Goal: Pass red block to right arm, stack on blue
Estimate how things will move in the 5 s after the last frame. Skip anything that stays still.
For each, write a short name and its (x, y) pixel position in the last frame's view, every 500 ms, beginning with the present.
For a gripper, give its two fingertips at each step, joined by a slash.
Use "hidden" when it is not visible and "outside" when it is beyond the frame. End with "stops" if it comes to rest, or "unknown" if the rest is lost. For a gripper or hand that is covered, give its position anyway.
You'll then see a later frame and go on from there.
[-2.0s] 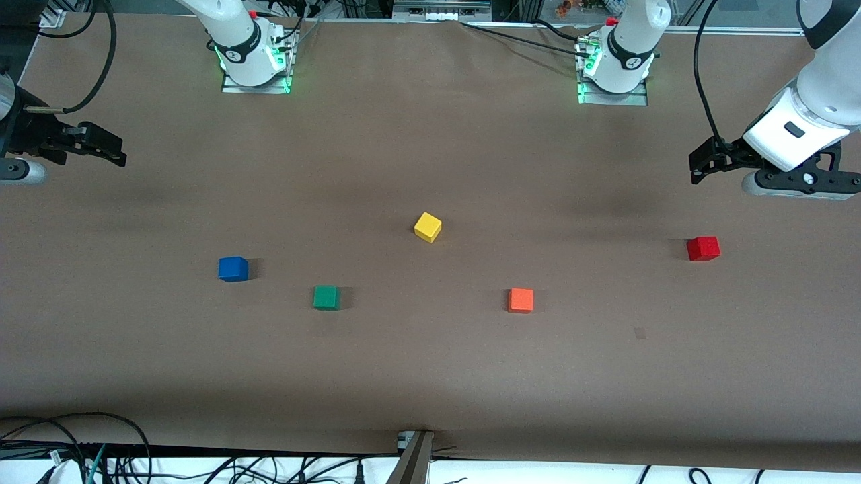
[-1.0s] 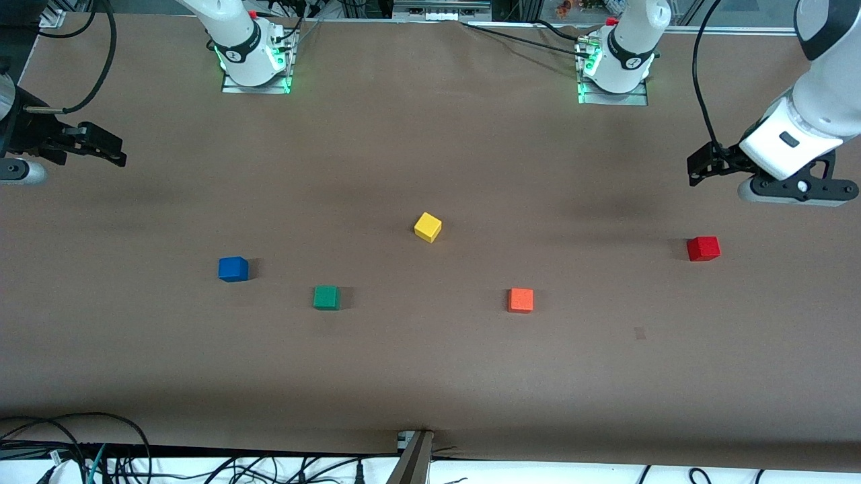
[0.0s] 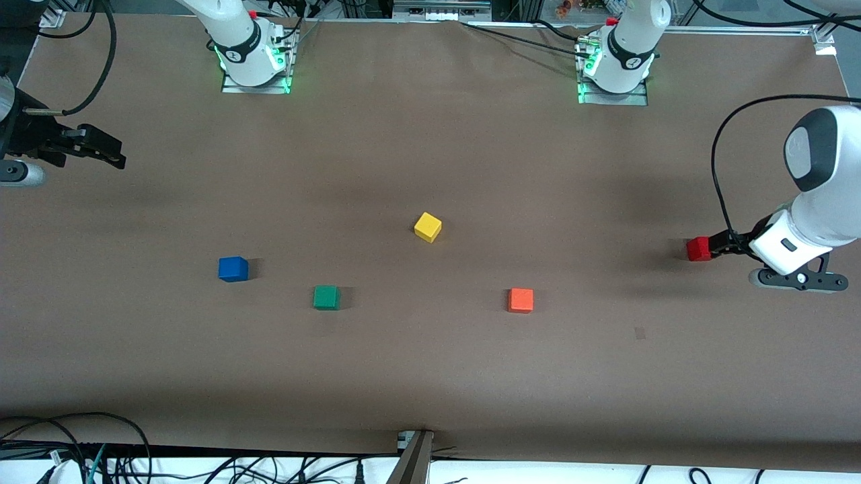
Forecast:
red block: (704, 249) (704, 249) (704, 249) (705, 251) (713, 261) (721, 272) (665, 272) (588, 261) (526, 252) (481, 244) (457, 239)
robot's left gripper: (713, 253)/(761, 257) (706, 254)/(746, 257) (692, 252)/(728, 254) (690, 252)/(712, 253) (690, 250)/(711, 252) (711, 268)/(734, 277) (661, 274)/(677, 293) (581, 246)/(585, 271) (514, 236)/(512, 265) (463, 223)/(459, 253) (458, 225)/(455, 256)
robot's right gripper: (67, 162)/(121, 164) (67, 162)/(121, 164) (66, 164)/(120, 166) (66, 164)/(120, 166) (66, 164)/(120, 166) (65, 164)/(120, 166) (65, 164)/(120, 166) (66, 165)/(120, 166) (71, 173)/(126, 173) (99, 185)/(151, 184) (147, 170)/(192, 164)

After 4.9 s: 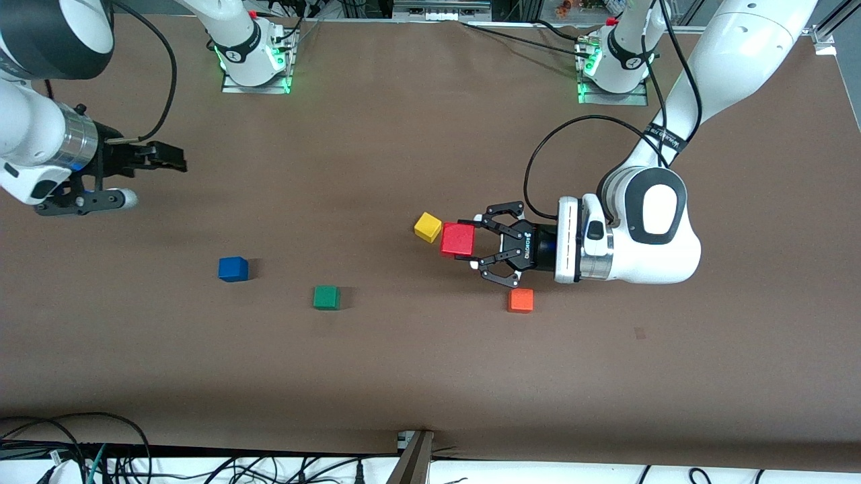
red block: (457, 239) (455, 237) (449, 235) (437, 235) (427, 235) (421, 234) (421, 234) (422, 235) (423, 236) (424, 236) (414, 242)
robot's left gripper: (458, 225)/(455, 256) (457, 225)/(454, 255) (451, 222)/(448, 252) (444, 221)/(441, 252) (421, 219)/(419, 250) (422, 221)/(420, 251) (422, 221)/(420, 251) (422, 221)/(420, 252) (422, 221)/(420, 252) (423, 222)/(421, 253) (430, 216)/(428, 265)
robot's right gripper: (132, 173)/(180, 168) (219, 170)/(249, 158) (283, 192)/(289, 188) (362, 226)/(365, 229) (398, 230)/(403, 235) (400, 232)/(405, 237) (399, 233)/(404, 240) (402, 234)/(404, 243) (413, 233)/(417, 241) stops

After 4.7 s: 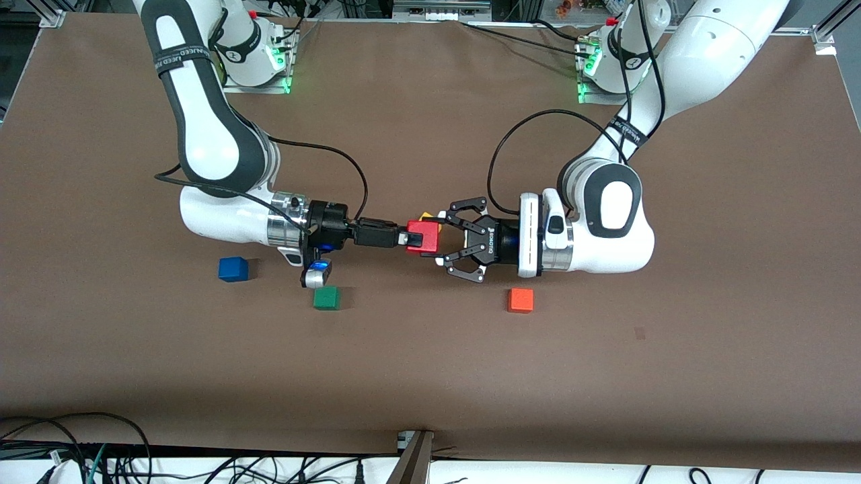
red block: (424, 237) (408, 246) (388, 252) (350, 248) (287, 253) (228, 253) (219, 258) (219, 259) stops
robot's left gripper: (422, 223)/(421, 253) (432, 215)/(430, 267) (434, 216)/(433, 269) (456, 213)/(456, 265) (482, 199)/(486, 245) (548, 186)/(567, 226) (620, 187)/(662, 211) (665, 194)/(718, 199) (689, 170)/(741, 169) (680, 172)/(730, 172) (680, 172)/(730, 172)
robot's right gripper: (418, 235)/(422, 240) (410, 242)/(412, 247) (382, 247)/(385, 252) (340, 247)/(354, 245) (272, 255)/(292, 250) (212, 252)/(233, 247) (206, 258)/(228, 254) stops

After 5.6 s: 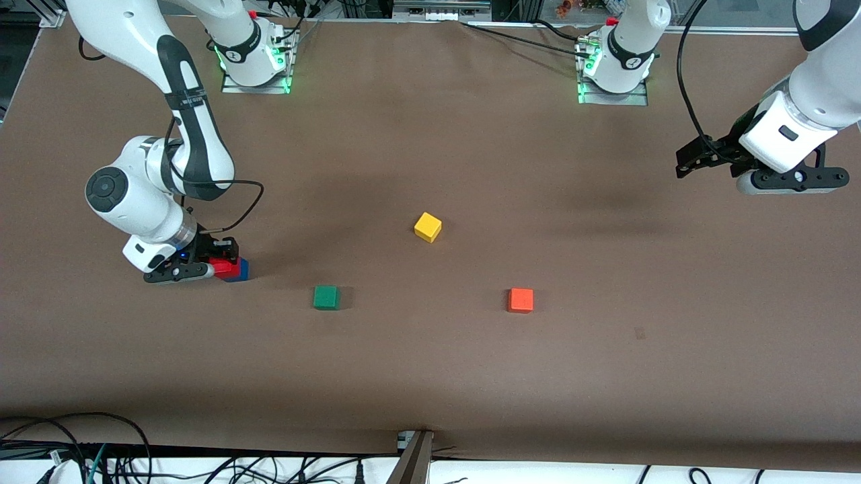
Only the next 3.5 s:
robot's right gripper: (211, 264)/(233, 261) (211, 264)/(233, 261) (197, 267)/(234, 262) (160, 252)/(201, 245) (111, 203)/(157, 201) (110, 189)/(156, 188) (100, 175)/(147, 175) (92, 168)/(141, 169)

